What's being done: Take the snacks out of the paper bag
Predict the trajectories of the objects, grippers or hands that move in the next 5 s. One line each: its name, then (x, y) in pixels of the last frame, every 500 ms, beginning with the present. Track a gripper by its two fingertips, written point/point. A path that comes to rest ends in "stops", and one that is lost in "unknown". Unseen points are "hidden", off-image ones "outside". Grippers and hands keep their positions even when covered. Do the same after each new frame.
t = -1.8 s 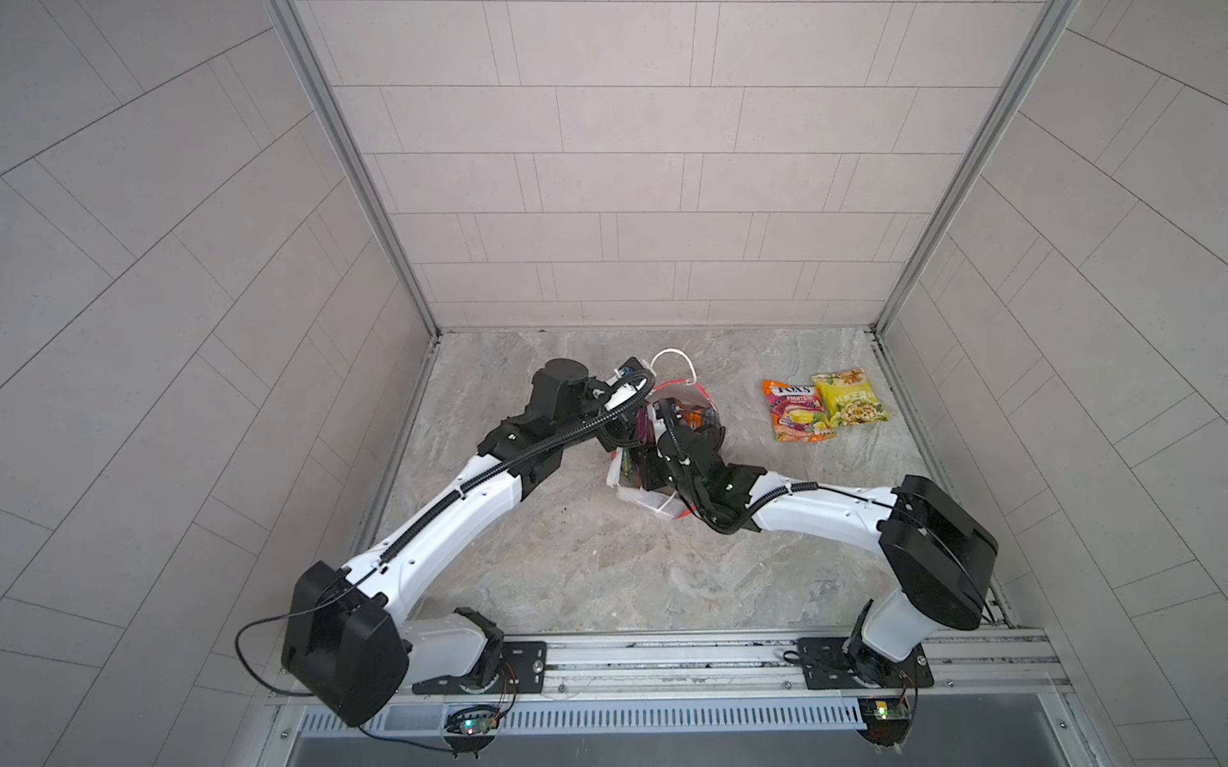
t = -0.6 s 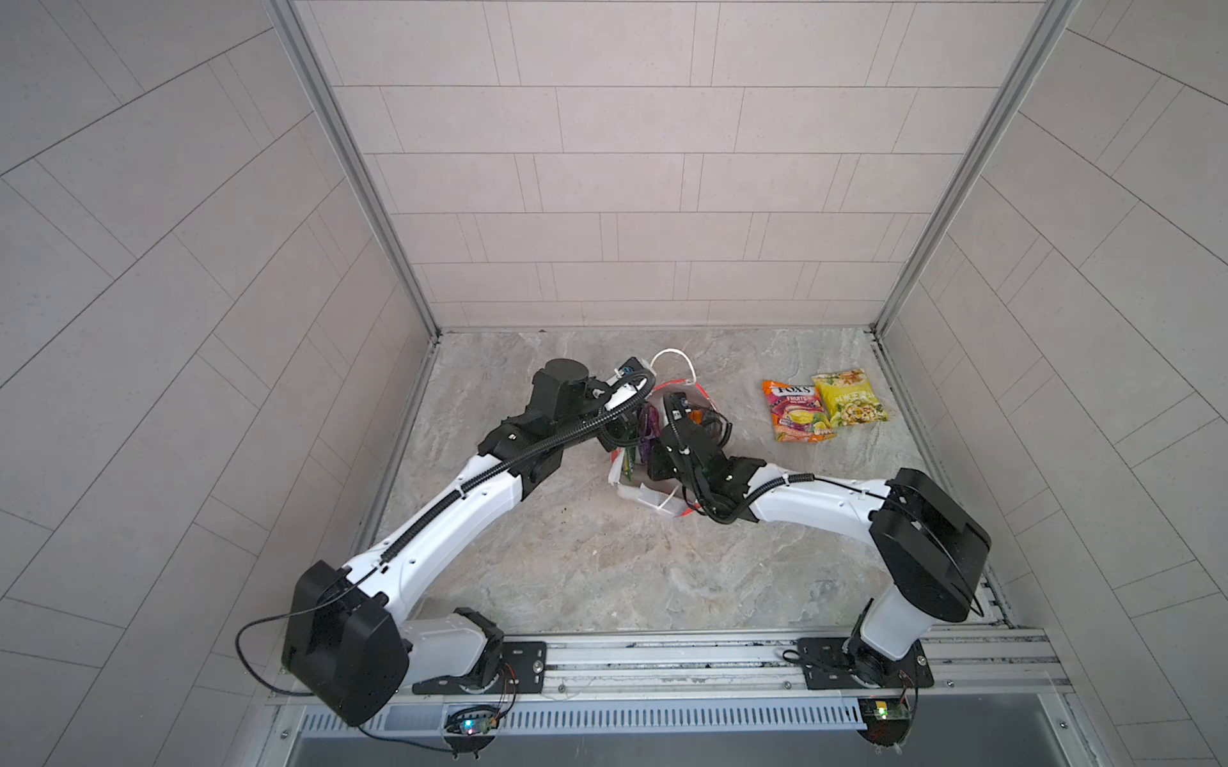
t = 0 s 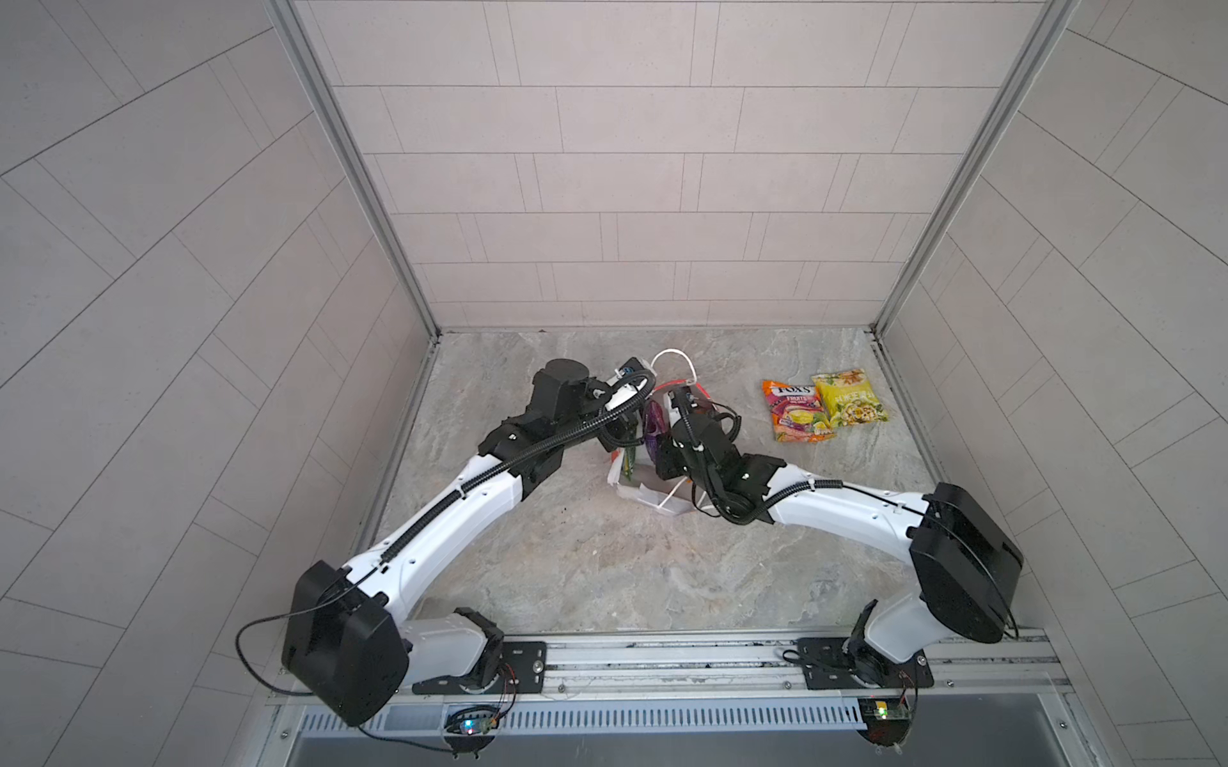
purple candy packet: (658, 428) (662, 429) (672, 430) (689, 425) (726, 404) (811, 383) hidden hidden hidden hidden hidden
green candy packet: (629, 456) (629, 455) (629, 454) (629, 454) (629, 454) (629, 454) (630, 451) (631, 446) (631, 442) (643, 438) (660, 434)
right gripper: (654, 441)/(660, 437) (663, 441)/(669, 437) (677, 440)/(682, 436) (702, 435)/(705, 431) (745, 415)/(748, 411) (815, 395)/(819, 391) (842, 396)/(846, 393) (837, 407)/(843, 405) (833, 416)/(839, 415) (834, 421)/(840, 419) (837, 430)/(843, 427)

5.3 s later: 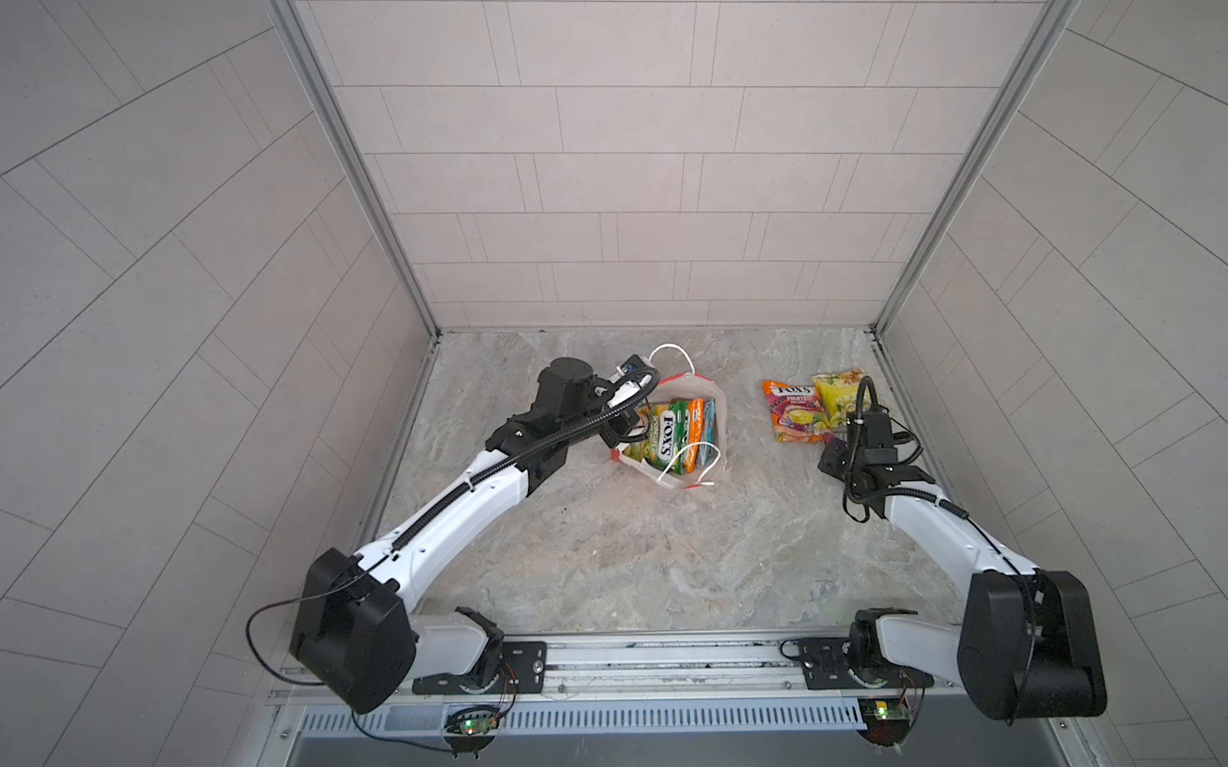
purple candy packet: hidden hidden (856, 453) (860, 453) (865, 453) (867, 453) (867, 453) (868, 455) (871, 459) stops

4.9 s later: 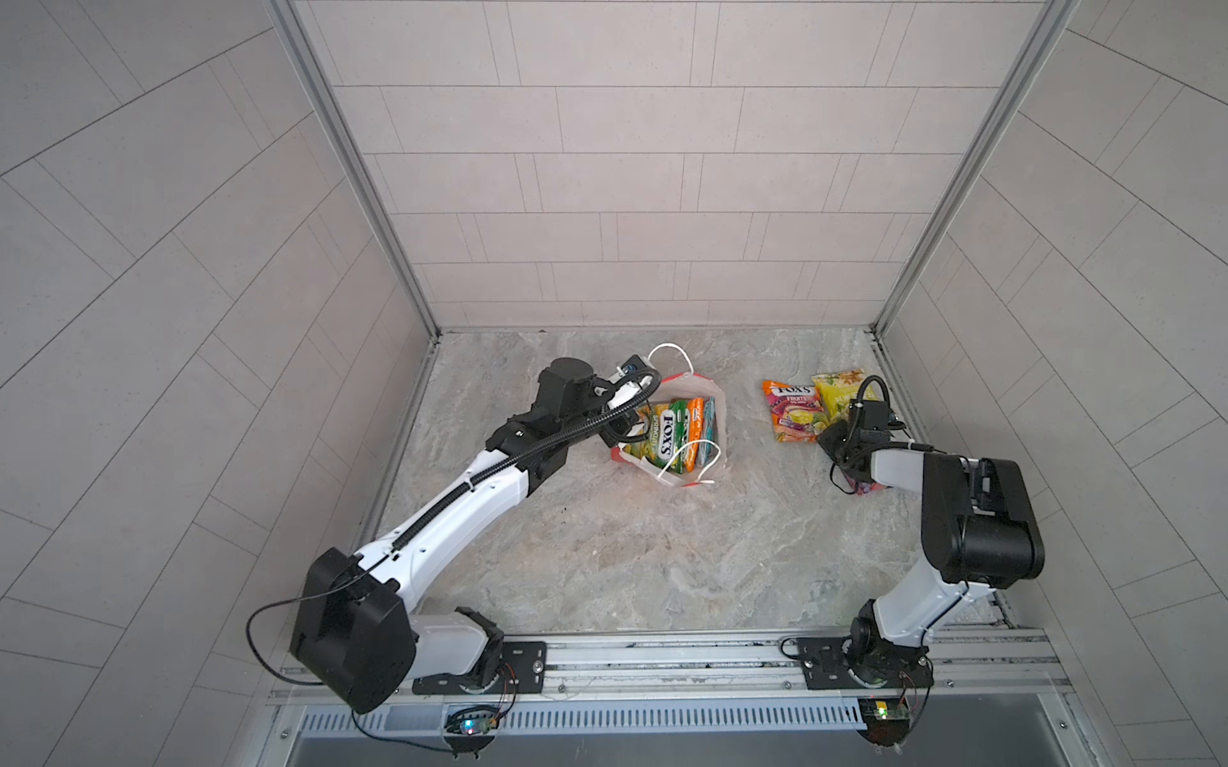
red and white paper bag: (672, 430) (672, 430) (672, 445) (668, 455) stops
right gripper: (829, 433)/(844, 424) (835, 433)/(850, 424) (768, 398)/(781, 392) (691, 451)/(709, 438) (664, 461)/(685, 447) (656, 456)/(677, 442) (660, 454)/(681, 441) (658, 453)/(679, 440) (655, 448)/(672, 438) (660, 445)/(671, 438) (664, 441)/(673, 435)

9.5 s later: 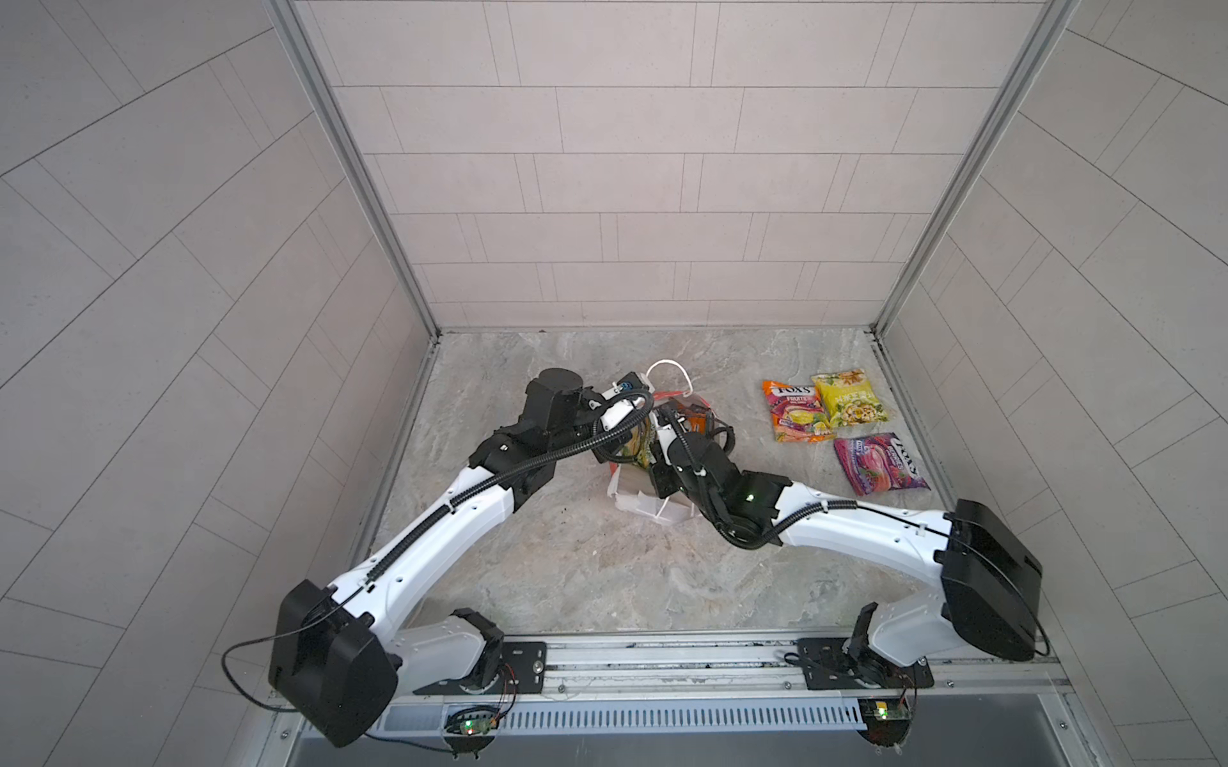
right gripper: (649, 451)/(668, 437) (647, 448)/(666, 435) (646, 445)/(665, 433) (645, 443)/(664, 431) (644, 441)/(663, 430) (643, 439)/(662, 428) (640, 436)/(659, 425) (644, 434)/(657, 425) (647, 433)/(658, 426) stops

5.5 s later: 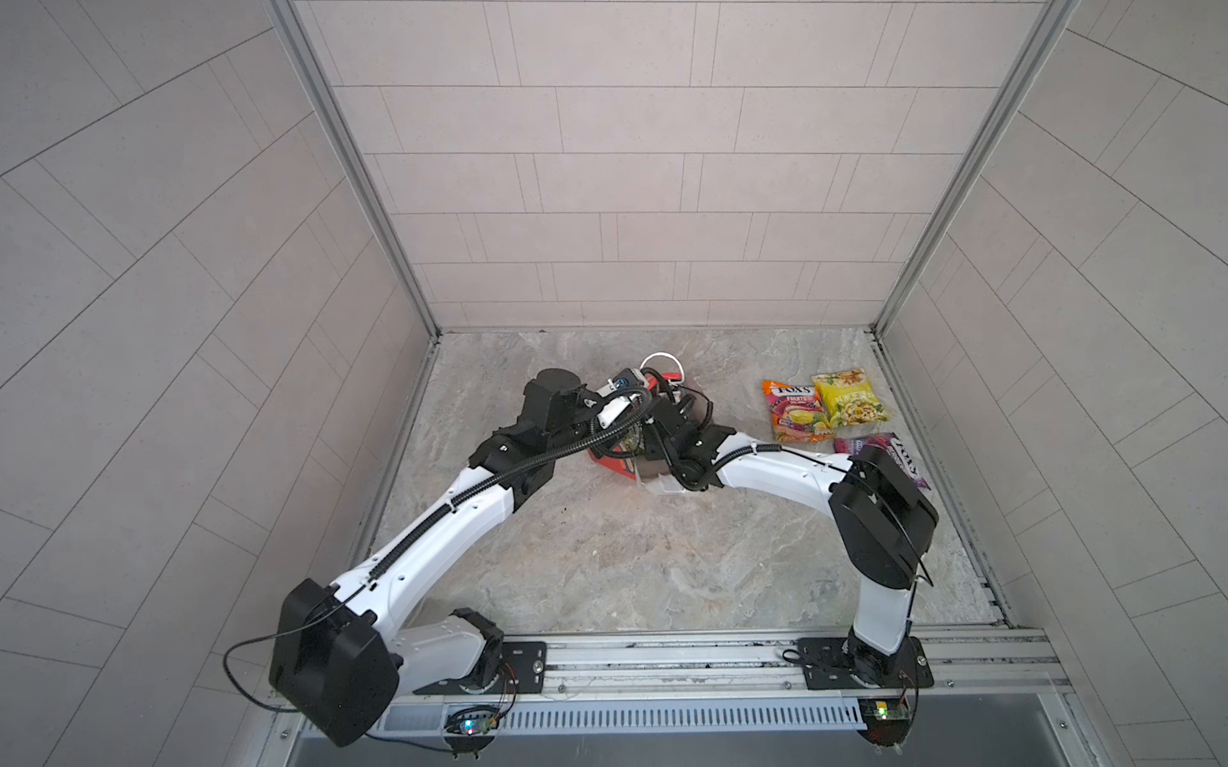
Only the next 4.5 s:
orange candy packet: hidden hidden (670, 414) hidden hidden hidden (670, 410) (679, 407) (709, 407) (791, 407)
right gripper: (645, 422)/(662, 412) (650, 424)/(663, 416) (662, 426)/(673, 418) (656, 423)/(669, 416) (651, 421)/(664, 413) (650, 418)/(656, 414) (667, 424)/(673, 420) (686, 422)/(692, 418) (730, 422)/(736, 418) (802, 425)/(808, 421)

